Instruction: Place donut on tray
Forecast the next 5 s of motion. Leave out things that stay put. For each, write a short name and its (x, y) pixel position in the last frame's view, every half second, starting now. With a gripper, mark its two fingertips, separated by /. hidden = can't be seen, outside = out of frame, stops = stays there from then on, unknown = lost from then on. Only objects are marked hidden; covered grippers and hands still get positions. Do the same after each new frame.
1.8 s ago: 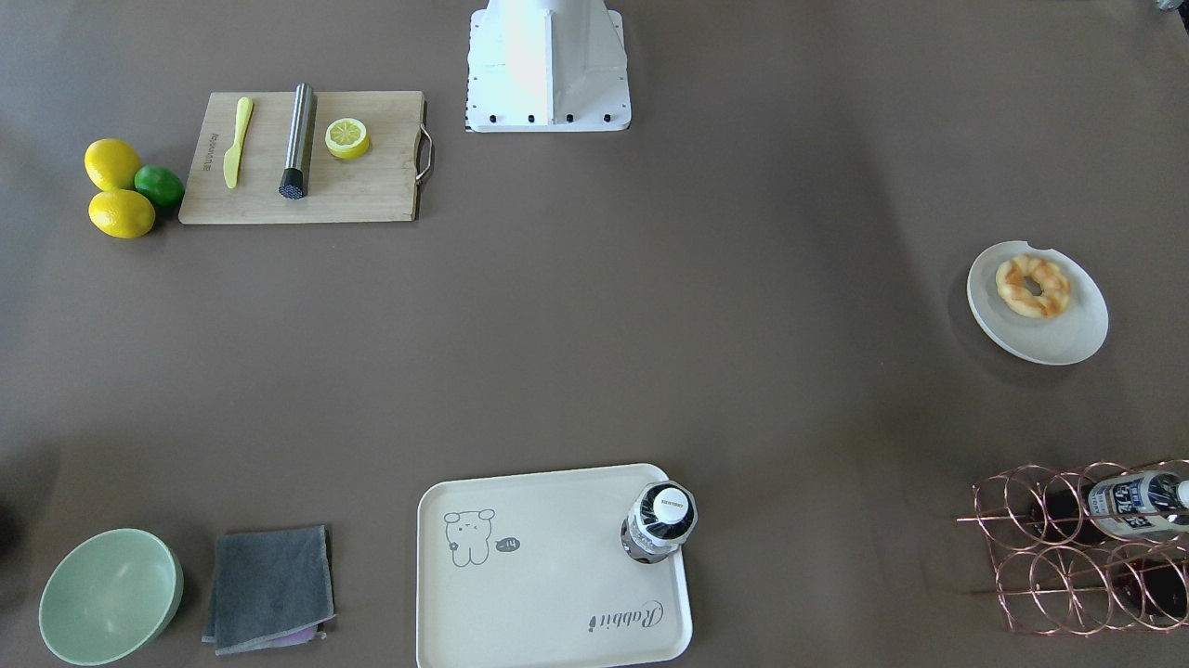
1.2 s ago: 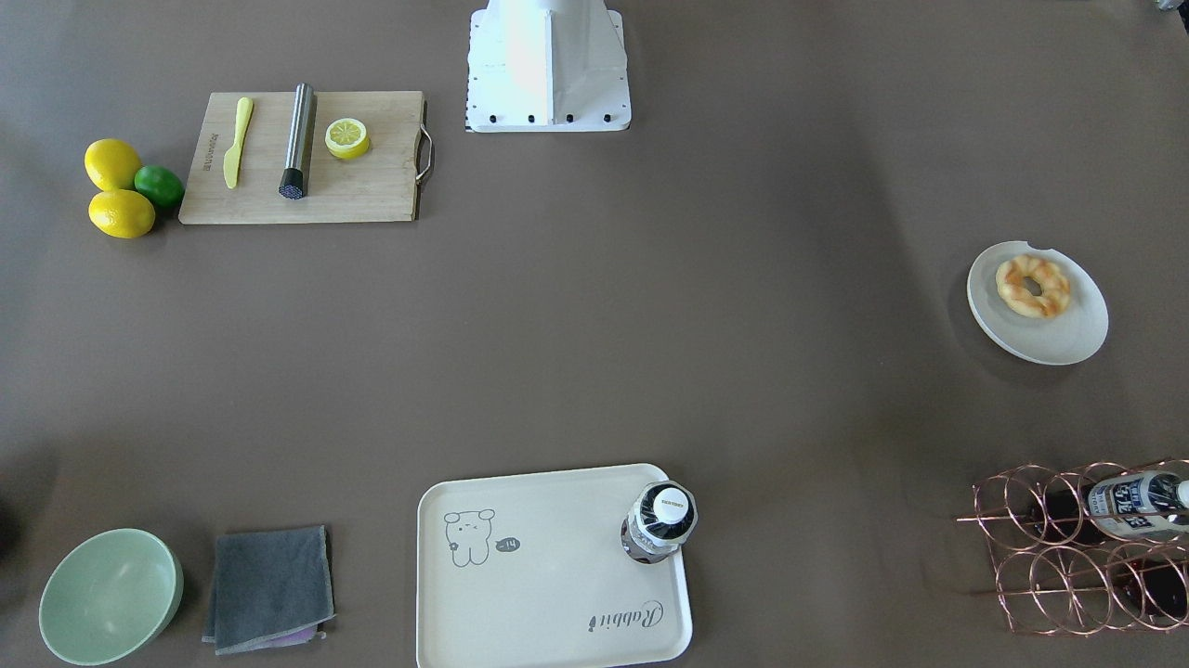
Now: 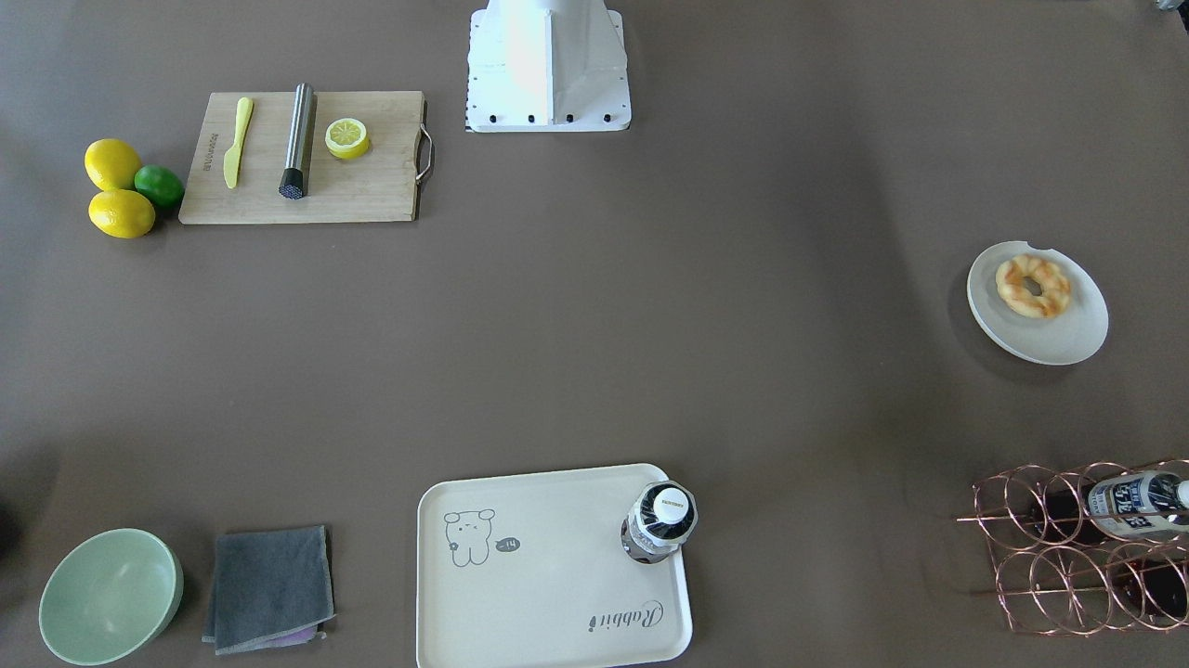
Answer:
white plate: (1037, 302) (1037, 302) (1037, 302) (1037, 302) (1037, 302) (1037, 302) (1037, 302) (1037, 301) (1037, 299) (1032, 298) (1007, 304)
golden twisted donut: (1033, 286) (1033, 286) (1033, 286) (1033, 286) (1033, 286) (1033, 286) (1033, 286) (1034, 284) (1036, 281) (1032, 280) (1007, 287)
robot's left gripper: outside outside outside outside outside outside/(1144, 332) (1154, 343)/(1096, 327) (1122, 333)/(1086, 321) (1104, 322)/(1085, 316) (1095, 319)/(1091, 317) (1079, 323)/(1076, 322)

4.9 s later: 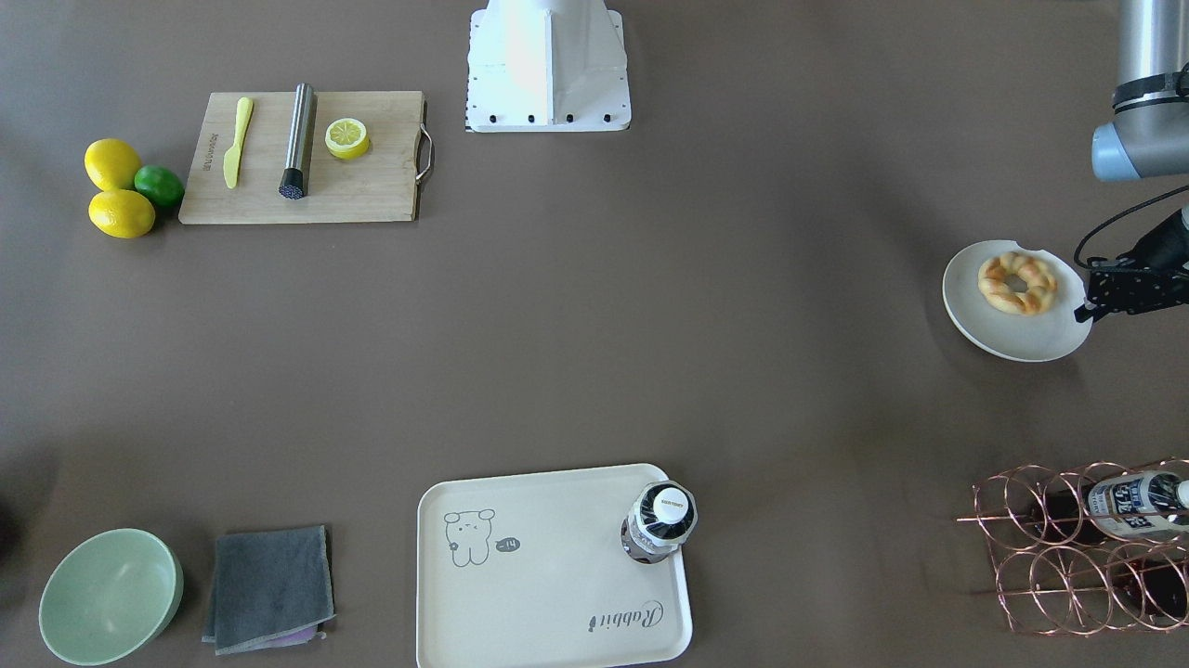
white plate: (1016, 301) (952, 326) (850, 322) (724, 301) (598, 275) (473, 247) (378, 228) stops
golden twisted donut: (1016, 284) (950, 306) (848, 301) (726, 280) (604, 257) (481, 233) (388, 216) stops
robot's left gripper: (1083, 321)/(1079, 320) (1036, 345)/(1033, 344) (928, 330)/(925, 330) (802, 309)/(800, 308) (650, 273)/(647, 273) (522, 229)/(519, 229) (455, 222)/(452, 222) stops
robot's right gripper: outside outside outside outside (51, 244)/outside (163, 250)/(96, 276) (284, 231)/(222, 251) (316, 225)/(255, 238) (320, 224)/(265, 233) (301, 222)/(294, 223) (302, 220)/(300, 220)

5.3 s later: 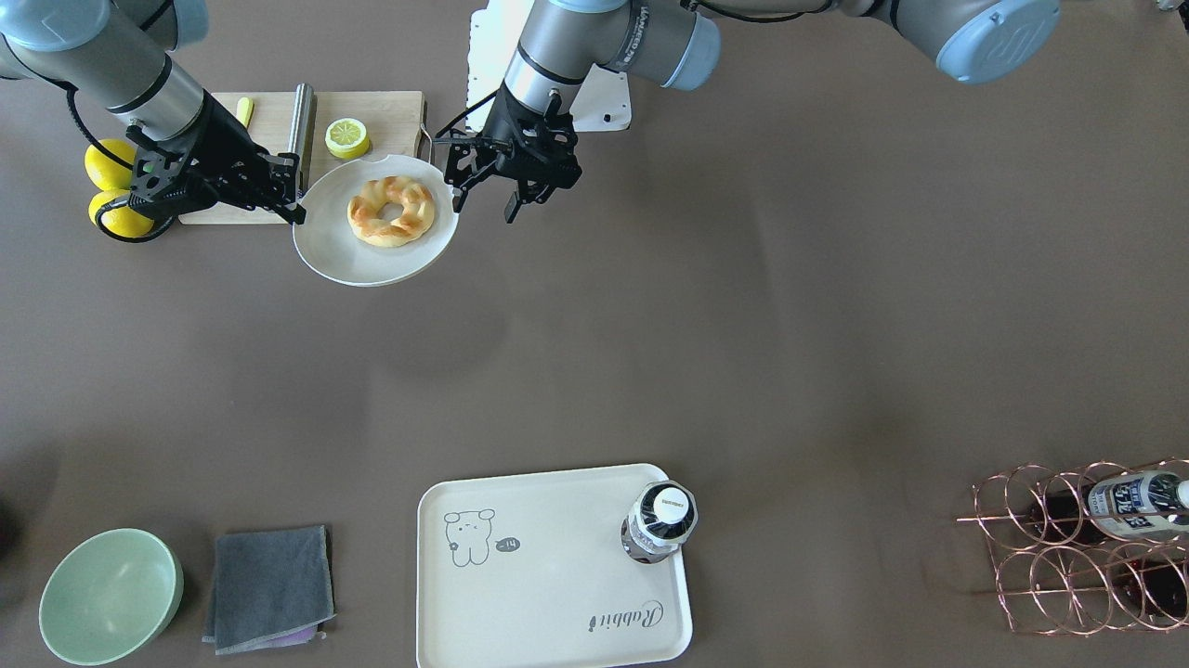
white plate: (375, 221) (402, 296) (428, 371) (455, 446) (490, 527) (515, 581) (523, 581) stops
golden twisted donut: (390, 212) (418, 285) (447, 359) (475, 433) (510, 517) (536, 572) (545, 572) stops
robot's left gripper: (503, 220)/(461, 211) (616, 223)/(553, 205) (725, 248)/(664, 227) (793, 265)/(733, 241) (803, 267)/(742, 243) (806, 270)/(744, 246) (815, 275)/(753, 251) (864, 278)/(802, 255) (1073, 300)/(1007, 275) outside outside
robot's right gripper: (302, 219)/(300, 220) (296, 234)/(294, 234) (321, 300)/(319, 300) (375, 404)/(373, 403) (420, 500)/(418, 499) (445, 539)/(443, 538) (488, 530)/(448, 514) (408, 453)/(327, 436) (203, 386)/(113, 385) outside outside

